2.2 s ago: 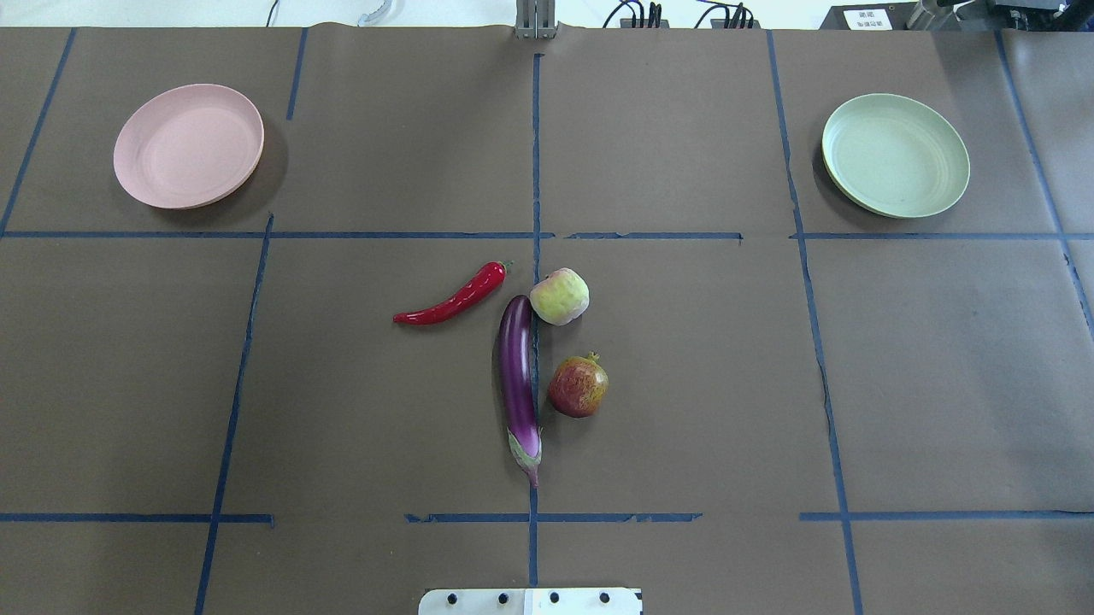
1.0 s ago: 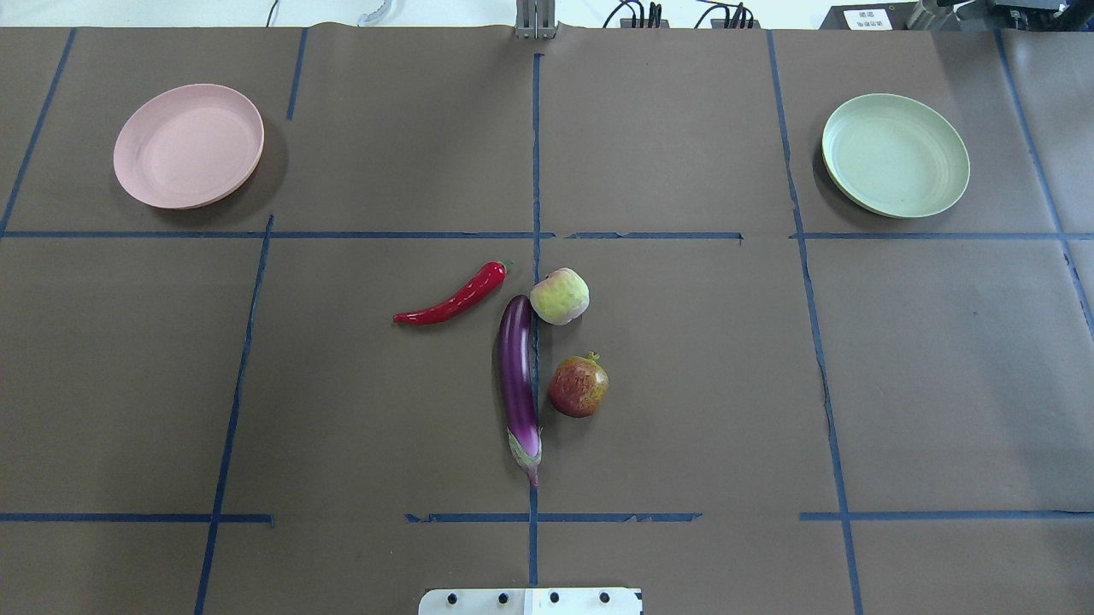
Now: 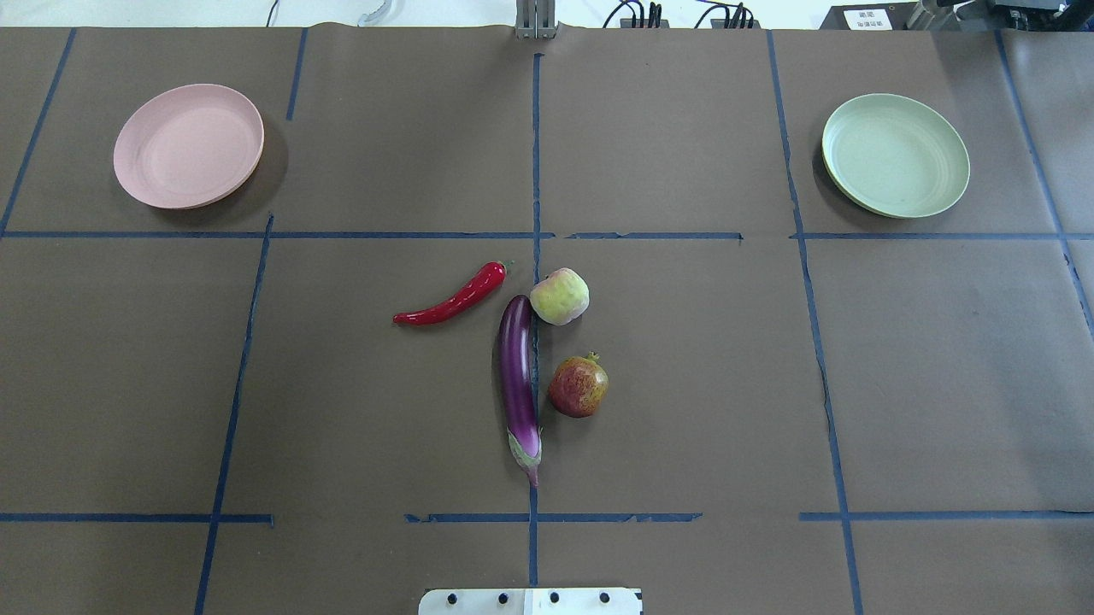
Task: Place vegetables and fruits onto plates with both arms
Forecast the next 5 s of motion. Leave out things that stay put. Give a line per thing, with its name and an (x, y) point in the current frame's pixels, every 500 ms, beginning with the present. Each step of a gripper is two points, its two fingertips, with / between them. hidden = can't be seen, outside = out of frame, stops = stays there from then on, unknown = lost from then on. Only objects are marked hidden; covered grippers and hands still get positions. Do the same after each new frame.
pale green-pink peach: (559, 296) (559, 296) (559, 296) (559, 296) (559, 296) (559, 296) (559, 296) (559, 296) (558, 293) (561, 289) (695, 236)
robot's right gripper: outside outside outside (938, 249)/(996, 238) (669, 258)/(734, 262) (563, 258)/(628, 272) (546, 282)/(609, 292) (530, 289)/(592, 298) (532, 297)/(591, 306) (535, 283)/(587, 292) (642, 199)/(695, 212)

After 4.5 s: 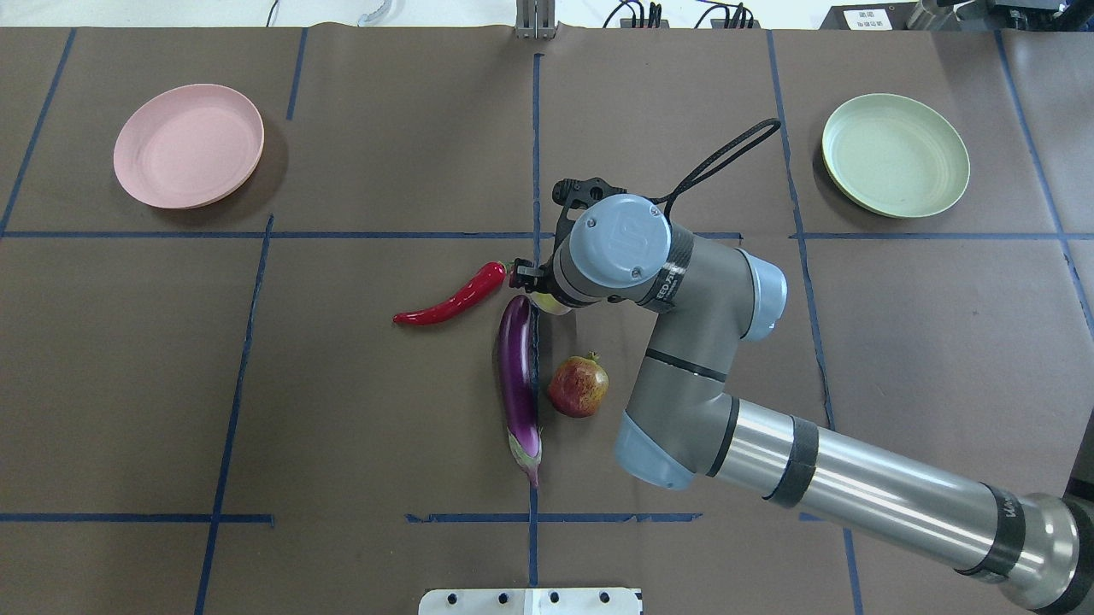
pale green-pink peach: (557, 290) (692, 237) (827, 184) (950, 138) (954, 155) (883, 174) (906, 189) (892, 188) (883, 180) stops
red chili pepper: (456, 299) (456, 299) (456, 299) (456, 299) (456, 299) (456, 299) (456, 299) (453, 295) (424, 254) (372, 216) (272, 185)
robot's left gripper: outside outside outside/(23, 274) (196, 295)/(266, 308) (353, 298)/(411, 314) (413, 295)/(462, 318) (446, 288)/(485, 310) (455, 288)/(478, 300) (439, 245)/(453, 251) (314, 162)/(330, 165) (186, 131)/(203, 130)
robot's right gripper: (534, 285)/(587, 293) (638, 201)/(691, 214) (811, 150)/(865, 156) (926, 138)/(981, 140) (944, 149)/(1007, 151) (961, 158)/(1022, 162) (977, 173)/(1038, 178) (977, 183)/(1038, 189) (907, 205)/(965, 217) (736, 267)/(797, 292) (595, 328)/(660, 358)

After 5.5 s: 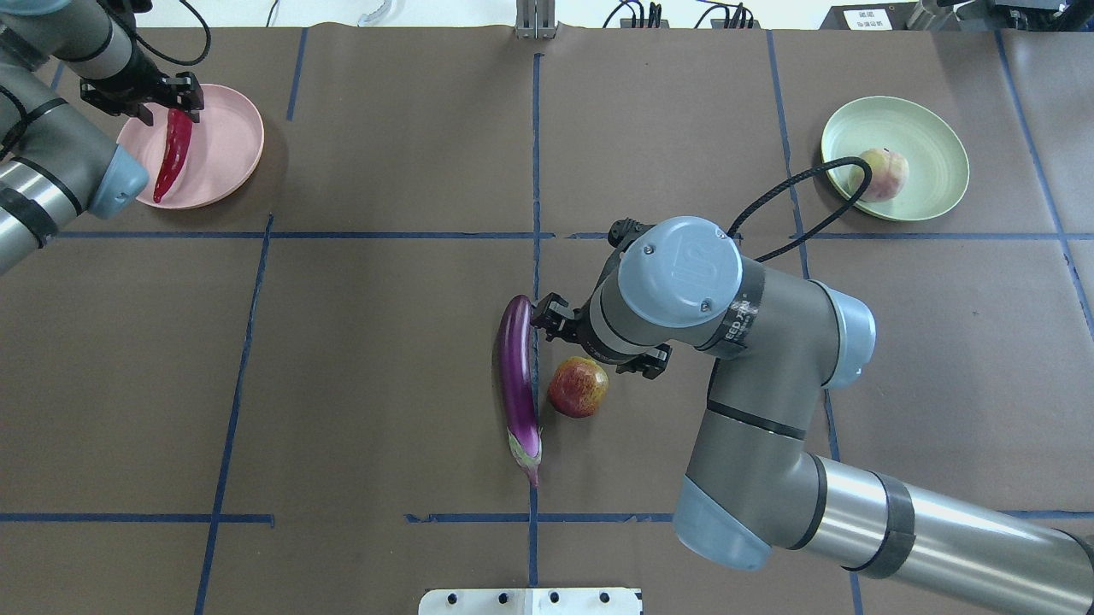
red pomegranate: (578, 386) (578, 386) (578, 386) (586, 368) (676, 257) (794, 153) (889, 107) (918, 115) (917, 134) (911, 138) hidden
purple eggplant: (520, 384) (520, 384) (520, 384) (520, 384) (520, 384) (520, 384) (520, 384) (521, 364) (510, 328) (350, 204) (248, 145)
robot's left gripper: (156, 121)/(195, 119) (147, 108)/(208, 104) (187, 98)/(247, 87) (306, 166)/(362, 151) (417, 271)/(474, 255) (465, 326)/(526, 313) (483, 362)/(541, 354) (507, 361)/(533, 357) (463, 273)/(491, 266) (313, 158)/(338, 154) (207, 114)/(231, 111)
robot's right gripper: (554, 337)/(618, 365) (549, 350)/(610, 376) (545, 372)/(606, 396) (559, 363)/(606, 382) (645, 243)/(694, 267) (775, 135)/(826, 153) (867, 95)/(919, 106) (901, 112)/(949, 121) (884, 132)/(940, 142) (866, 117)/(929, 127) (807, 187)/(880, 197)

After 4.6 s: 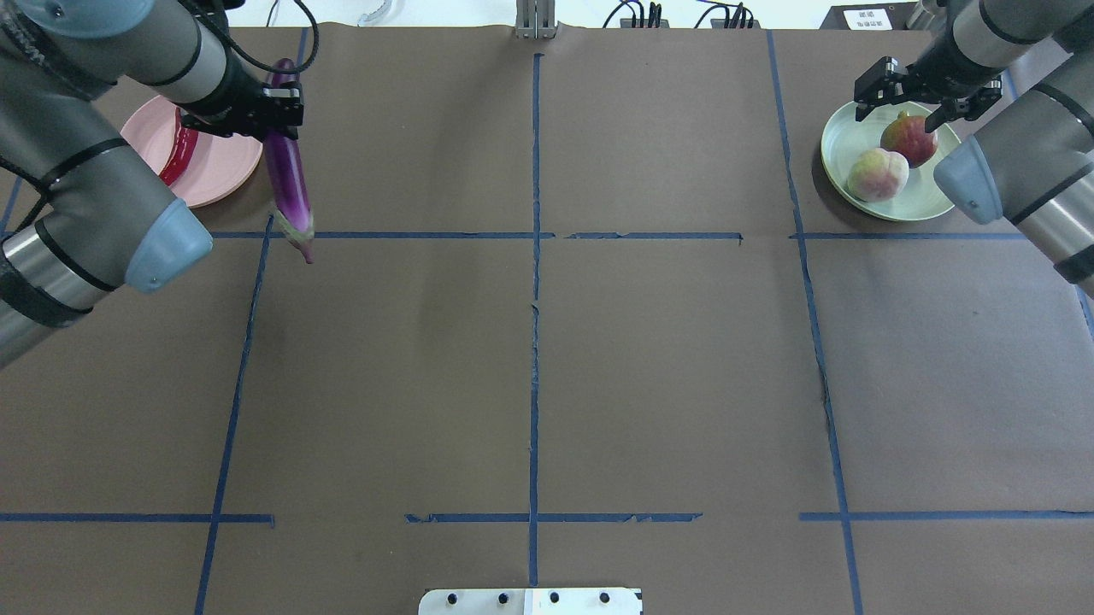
purple eggplant: (285, 157) (235, 140) (197, 129) stops
robot's left gripper: (273, 140)/(297, 136) (195, 107)/(219, 104) (185, 107)/(206, 106) (165, 104)/(221, 103) (155, 92)/(216, 87) (67, 150)/(125, 141) outside/(18, 223) outside outside outside outside
robot's right gripper: (857, 121)/(921, 131) (786, 219)/(861, 230) (745, 272)/(822, 284) (739, 275)/(816, 287) (787, 229)/(866, 243) (980, 191)/(1062, 203) outside outside outside outside outside

